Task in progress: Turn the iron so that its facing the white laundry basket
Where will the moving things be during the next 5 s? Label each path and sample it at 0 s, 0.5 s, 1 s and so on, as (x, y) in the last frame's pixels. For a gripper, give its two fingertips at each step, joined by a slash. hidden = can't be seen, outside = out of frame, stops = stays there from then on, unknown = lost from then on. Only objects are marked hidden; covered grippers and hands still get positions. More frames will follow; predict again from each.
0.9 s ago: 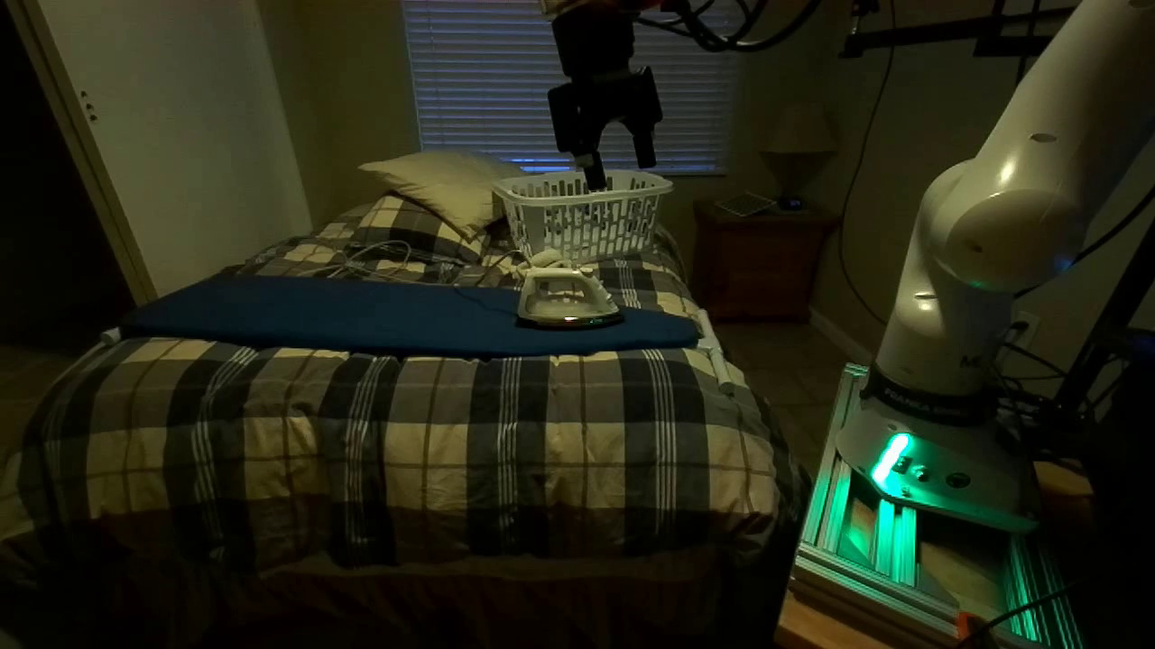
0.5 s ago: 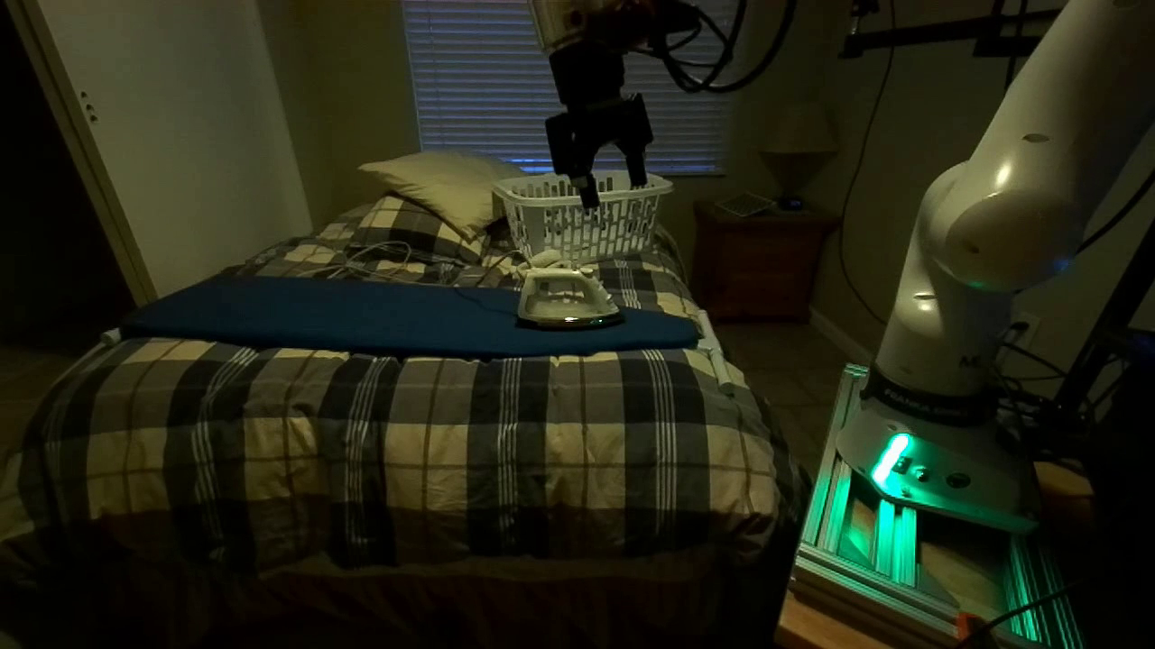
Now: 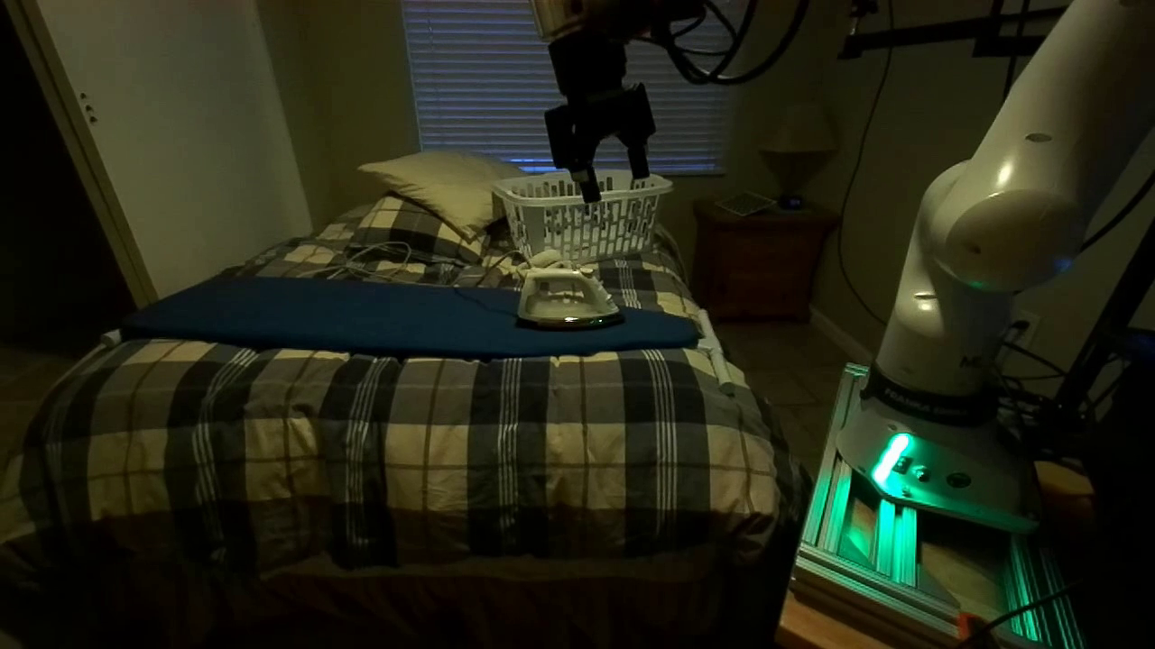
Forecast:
gripper: (641, 177)/(595, 199) (639, 181)/(594, 204) (608, 193)/(571, 216) (577, 230)/(555, 254) (582, 240)/(560, 264) (590, 253)/(578, 277) (596, 253)/(586, 276) (580, 247)/(569, 270) (568, 257)/(558, 279) (563, 272)/(559, 283) (562, 273)/(560, 282)

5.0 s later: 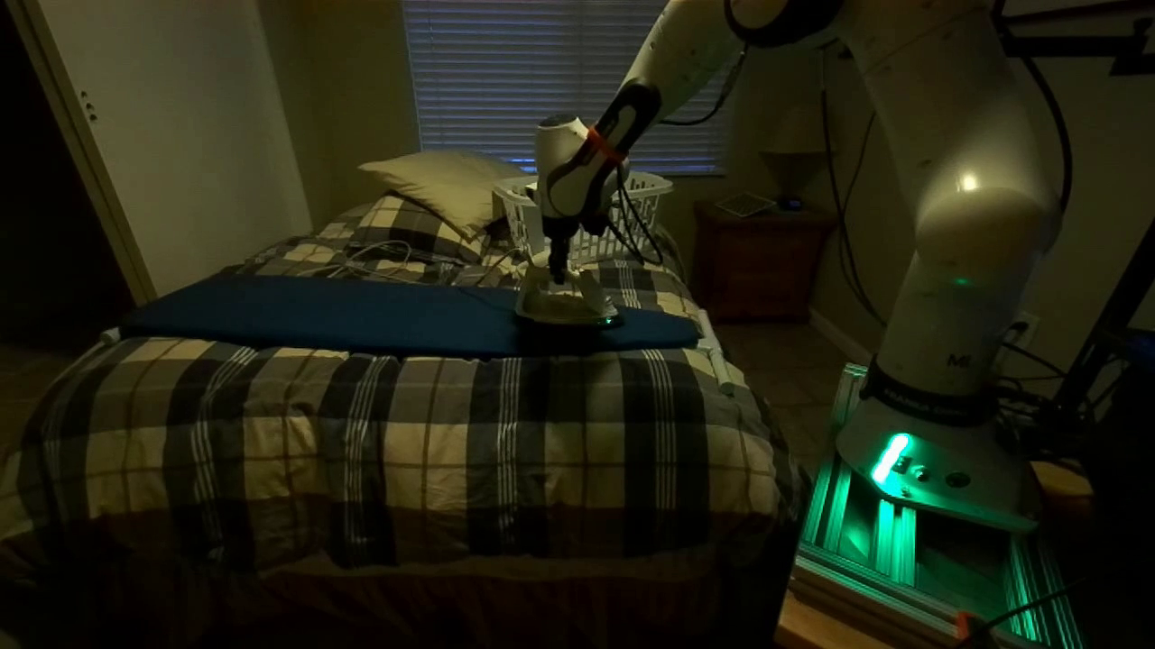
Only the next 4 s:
gripper: (562, 273)/(560, 282) (554, 271)/(556, 281) (548, 273)/(555, 282) (550, 278)/(562, 286) (556, 279)/(569, 285) (558, 277)/(578, 285) (546, 232)/(578, 249) (551, 190)/(578, 207) (549, 185)/(564, 197)

